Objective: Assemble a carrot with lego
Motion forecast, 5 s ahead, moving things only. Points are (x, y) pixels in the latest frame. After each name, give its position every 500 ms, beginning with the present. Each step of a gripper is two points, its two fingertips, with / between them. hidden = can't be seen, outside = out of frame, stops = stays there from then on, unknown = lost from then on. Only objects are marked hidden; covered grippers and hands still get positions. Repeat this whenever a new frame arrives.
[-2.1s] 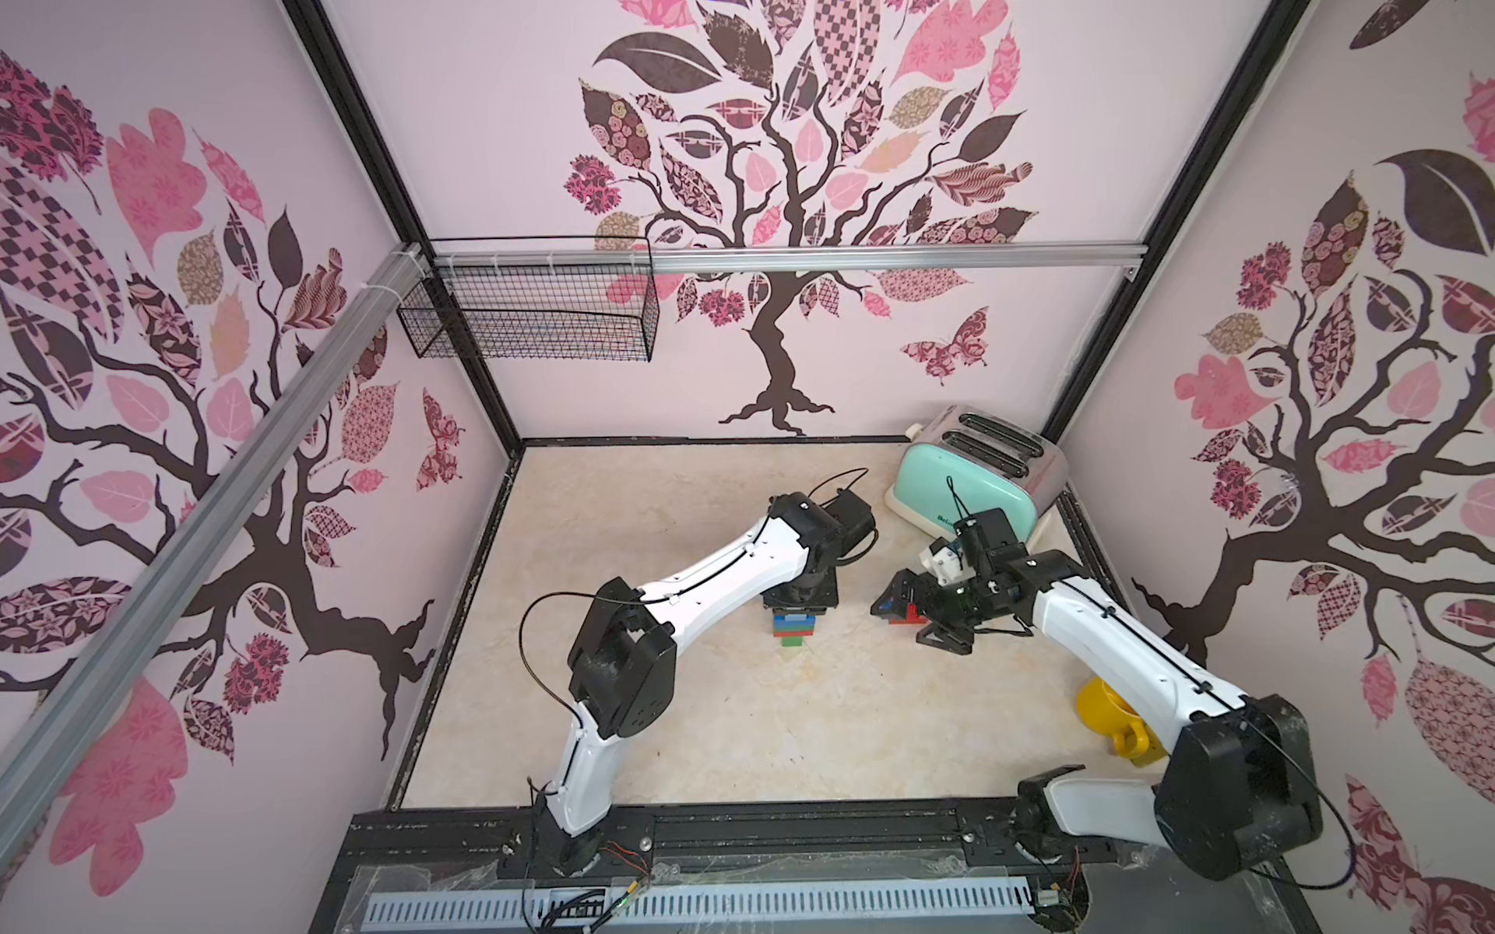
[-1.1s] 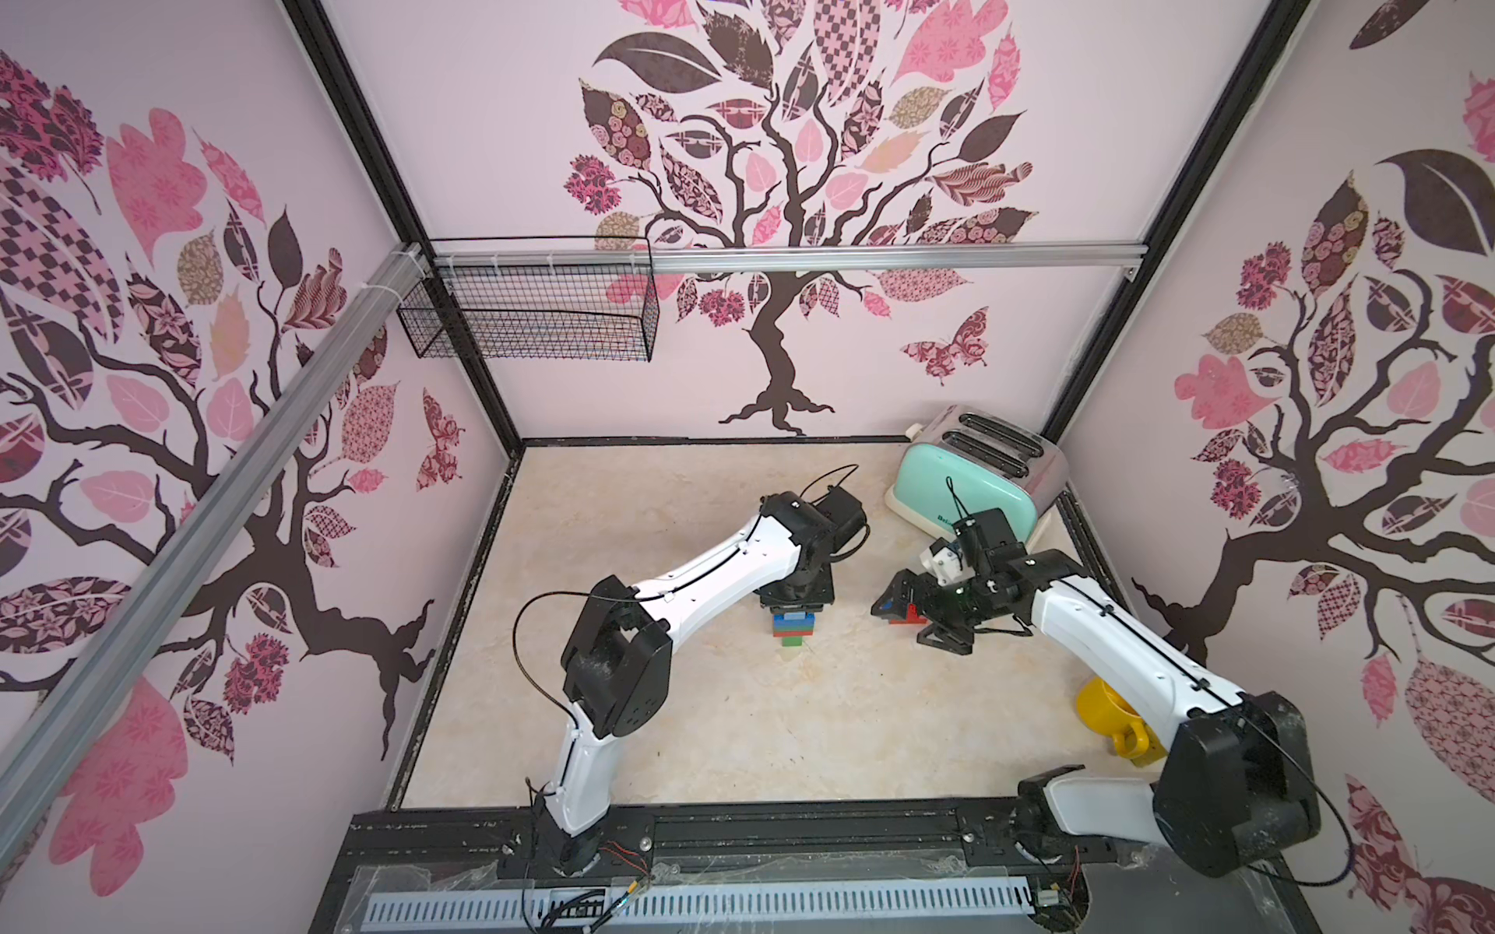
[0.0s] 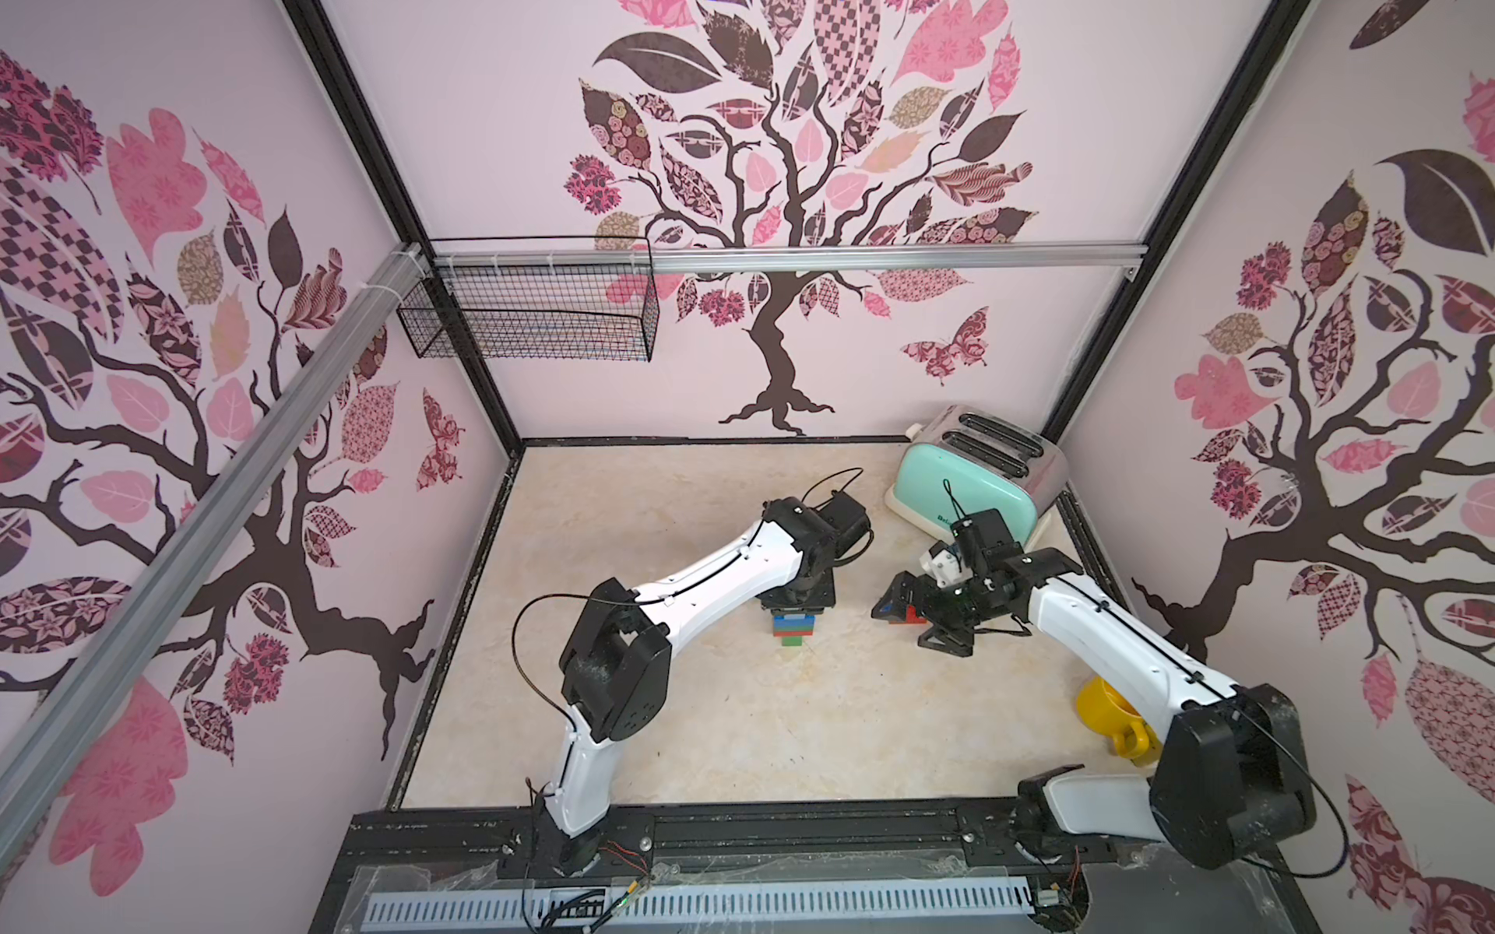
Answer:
robot's left gripper: (783, 608)/(802, 608) (783, 607)/(801, 606) (777, 605)/(803, 604) (771, 604)/(801, 603) (768, 604)/(798, 603) (770, 594)/(801, 592) (742, 573)/(791, 566) (698, 588)/(751, 577) (692, 589)/(746, 576) (688, 593)/(742, 578) (681, 594)/(736, 579)
robot's right gripper: (873, 613)/(918, 642) (874, 611)/(918, 640) (874, 611)/(918, 639) (874, 611)/(919, 639) (874, 606)/(918, 634) (877, 602)/(923, 628) (887, 555)/(934, 573) (874, 561)/(919, 577) (874, 581)/(919, 598) (882, 595)/(929, 611) (904, 592)/(929, 601)

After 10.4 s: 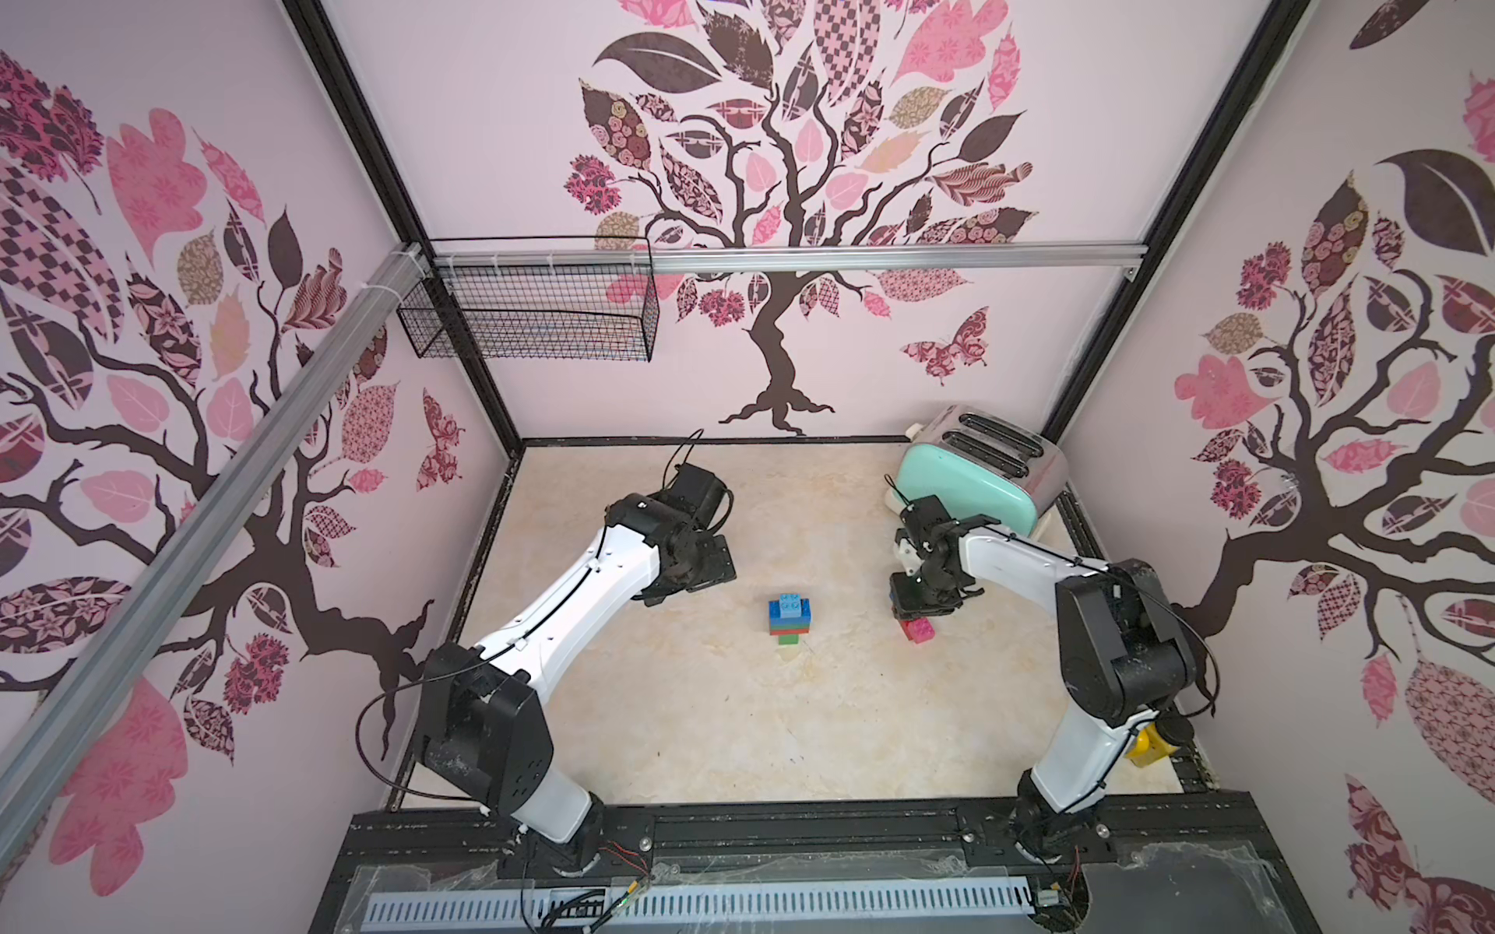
blue, red and pink lego piece: (913, 614) (913, 614) (912, 613) (899, 599) (853, 563) (801, 569) (789, 584) (788, 590) stops
robot's left gripper: (667, 589)/(719, 572) (664, 590)/(716, 572) (660, 588)/(712, 569) (654, 589)/(706, 569) (629, 603)/(679, 579) (617, 620)/(667, 596) stops
robot's right gripper: (894, 615)/(918, 613) (897, 618)/(919, 615) (900, 619)/(918, 616) (891, 608)/(908, 605) (842, 566)/(856, 555) (787, 587)/(794, 570) (787, 601)/(789, 582) (785, 606)/(787, 587) stops

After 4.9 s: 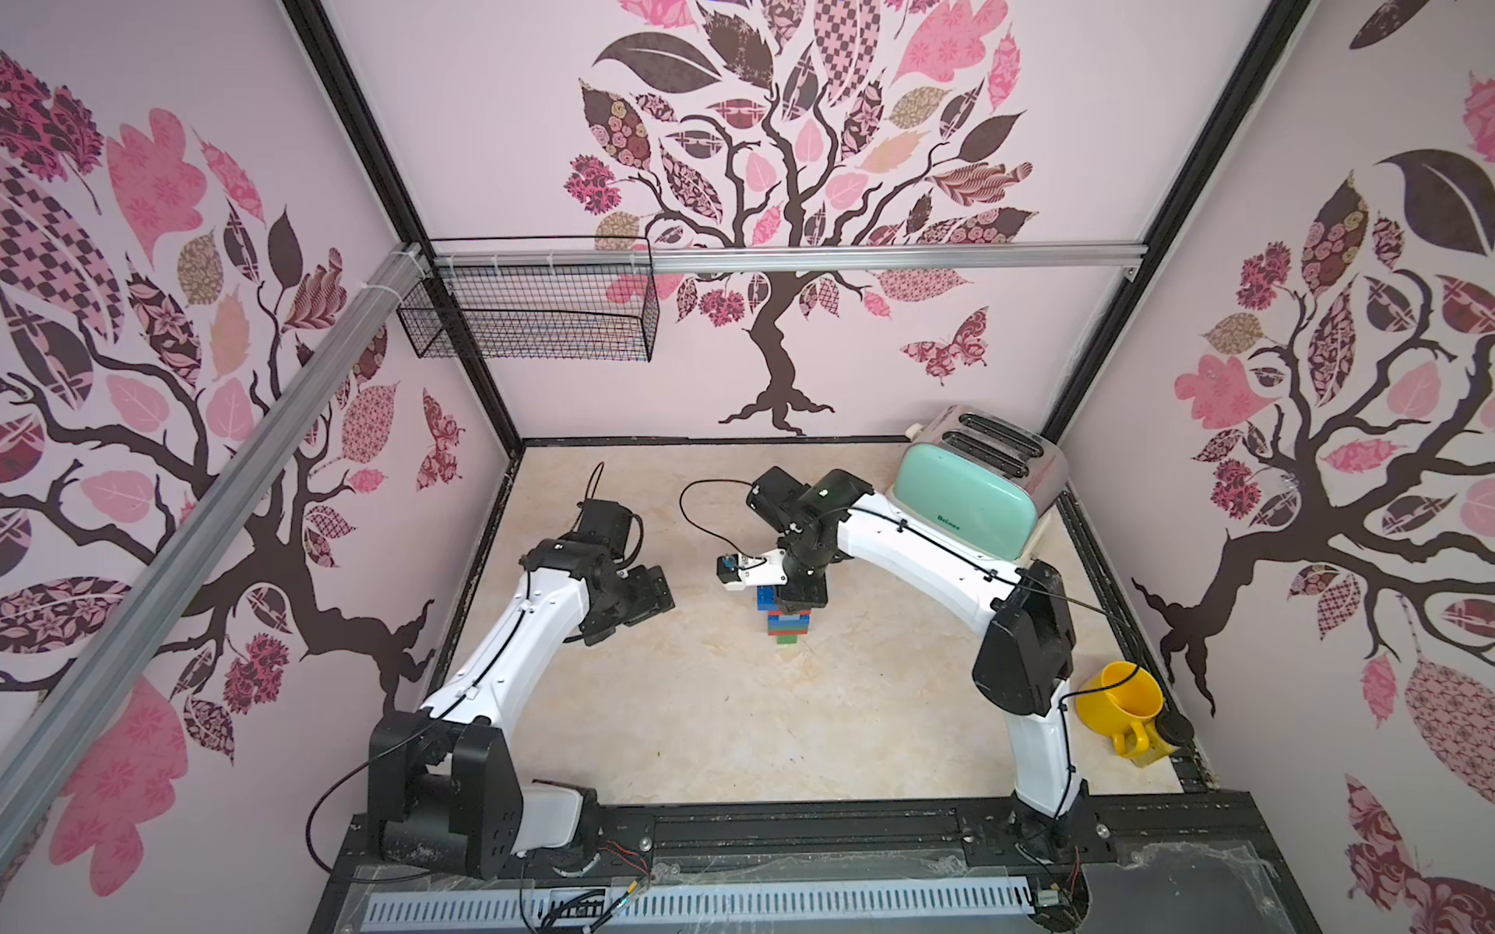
robot's right gripper: (787, 614)/(786, 596) (786, 613)/(786, 594) (787, 612)/(787, 593) (787, 612)/(786, 593) (786, 611)/(786, 590) (785, 612)/(786, 581) (815, 583)/(825, 547) (866, 573)/(904, 560) (858, 605)/(887, 599) (835, 644)/(850, 606) (807, 647)/(817, 605)

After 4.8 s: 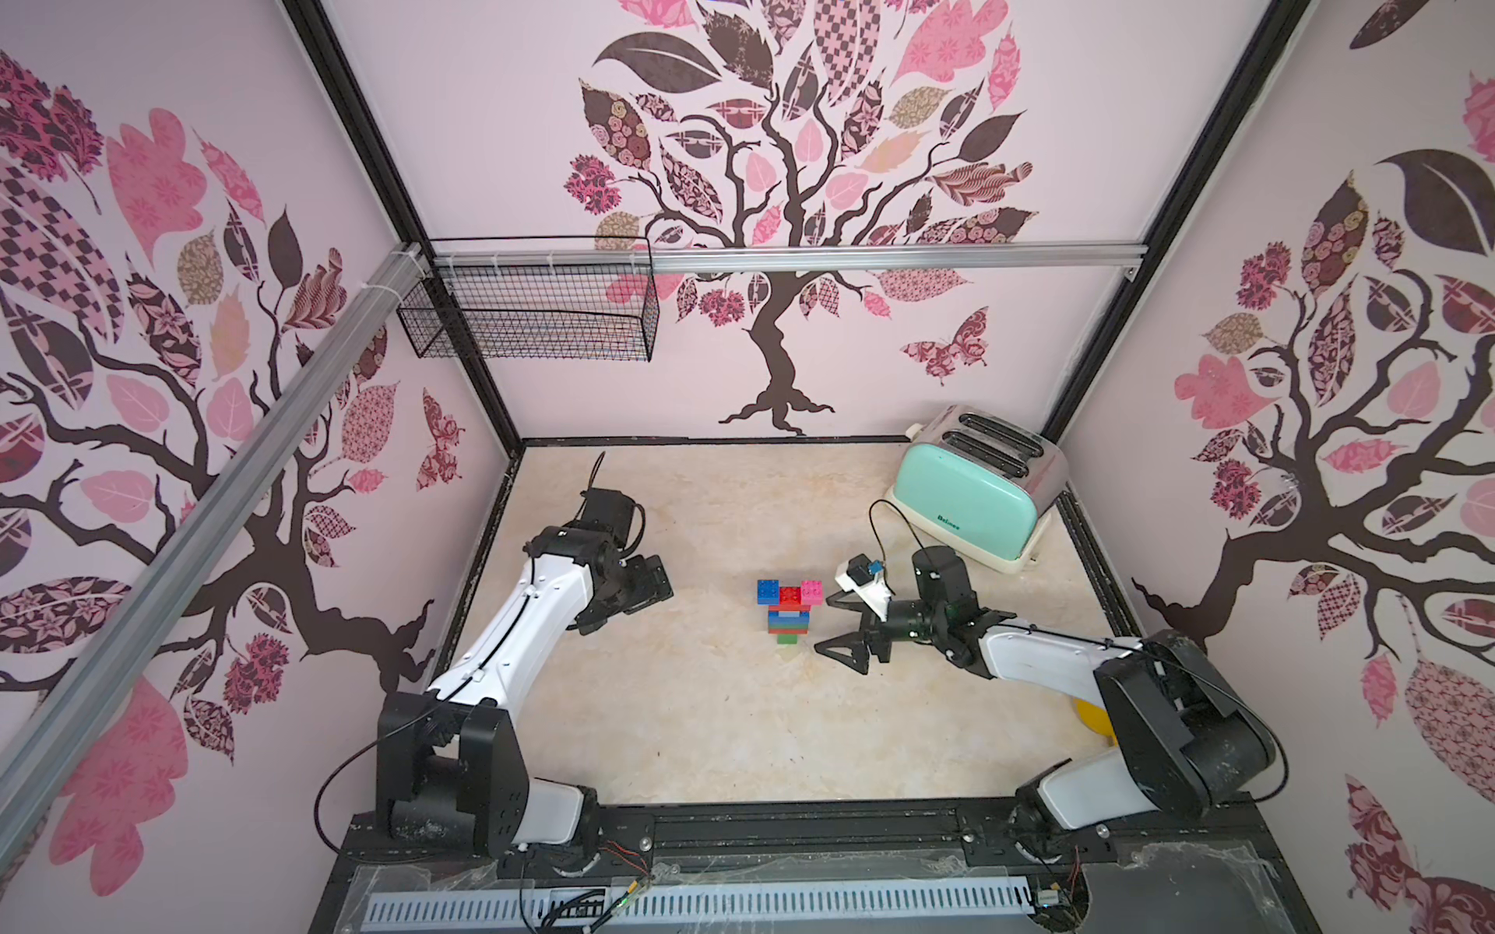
green, red and blue lego stack: (790, 619) (790, 619) (790, 619) (788, 619) (786, 619) (794, 638) (804, 671) (812, 691) stops
blue, red and pink lego piece: (790, 595) (790, 595) (790, 595) (789, 591) (788, 584) (794, 592) (802, 618) (807, 636) stops
robot's left gripper: (606, 617)/(661, 592) (603, 619)/(659, 595) (601, 619)/(657, 595) (599, 619)/(655, 594) (598, 619)/(654, 594) (599, 617)/(654, 592) (603, 615)/(658, 590) (605, 616)/(660, 591) (605, 616)/(660, 590) (600, 615)/(657, 589) (558, 609)/(618, 588)
robot's right gripper: (816, 647)/(828, 603) (796, 633)/(806, 595) (784, 630)/(790, 599) (781, 621)/(785, 600) (779, 614)/(782, 598) (787, 625)/(789, 613) (797, 650)/(800, 648) (807, 675)/(811, 678) (808, 675)/(816, 682) (820, 651)/(842, 664) (868, 614)/(905, 621)

